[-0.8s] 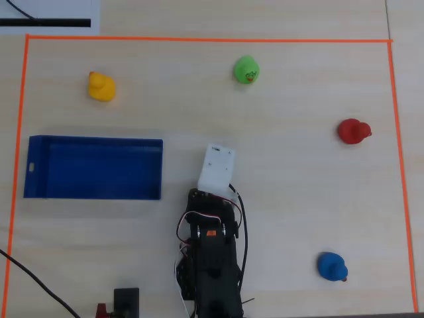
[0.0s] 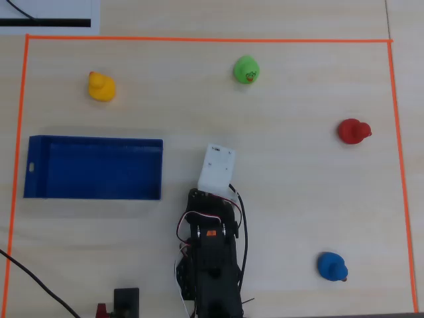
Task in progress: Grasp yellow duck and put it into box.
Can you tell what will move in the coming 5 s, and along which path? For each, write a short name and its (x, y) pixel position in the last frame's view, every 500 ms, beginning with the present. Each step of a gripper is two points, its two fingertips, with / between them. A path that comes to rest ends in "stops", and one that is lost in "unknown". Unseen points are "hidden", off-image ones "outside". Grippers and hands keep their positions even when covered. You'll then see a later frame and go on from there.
gripper: (208, 195)/(200, 193) (208, 195)/(200, 193) (208, 195)/(200, 193) (208, 195)/(200, 193) (208, 195)/(207, 195) (205, 162)/(193, 159) (140, 115)/(101, 108) (113, 102)/(76, 97) (109, 94)/(73, 95) (111, 74)/(76, 79) (115, 72)/(80, 75)

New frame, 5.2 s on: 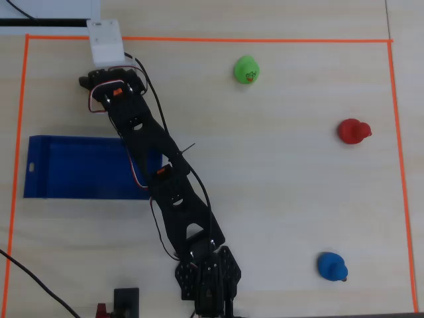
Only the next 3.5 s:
yellow rubber duck: hidden hidden (136, 81) (115, 153) (104, 173) (95, 178) stops
gripper: (113, 73)/(85, 76) (113, 80)/(106, 81) (135, 70)/(129, 68) (128, 161)/(122, 160) (103, 170)/(91, 168) (131, 147)/(95, 141) (210, 148)/(210, 148) (211, 196)/(211, 196)

